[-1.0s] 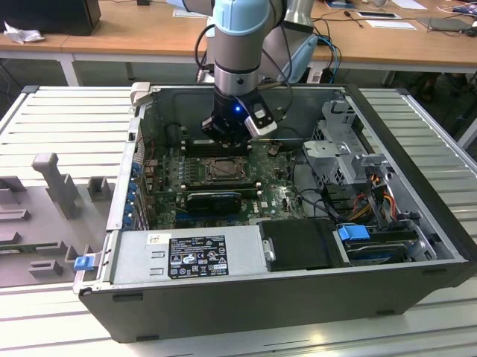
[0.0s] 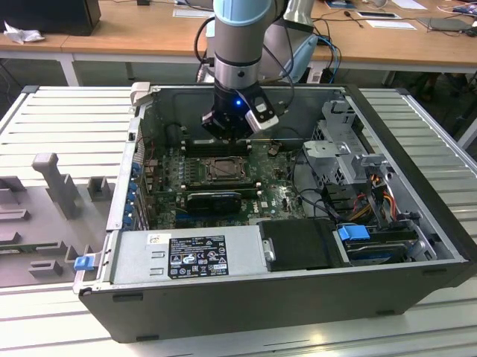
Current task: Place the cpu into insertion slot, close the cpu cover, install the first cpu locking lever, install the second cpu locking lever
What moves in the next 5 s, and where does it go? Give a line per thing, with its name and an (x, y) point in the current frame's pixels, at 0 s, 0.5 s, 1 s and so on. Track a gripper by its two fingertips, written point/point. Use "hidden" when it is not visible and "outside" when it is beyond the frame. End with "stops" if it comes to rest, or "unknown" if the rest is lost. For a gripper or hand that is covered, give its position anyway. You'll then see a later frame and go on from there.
gripper: (231, 151)/(231, 151) (231, 152)/(231, 152) (232, 153)/(231, 153) (232, 155)/(232, 155) (232, 154)/(232, 154) (233, 149)/(233, 149) (234, 161)/(234, 161) (235, 171)/(235, 171) (230, 174)/(230, 174) (219, 177)/(219, 177) (214, 181)/(214, 181)

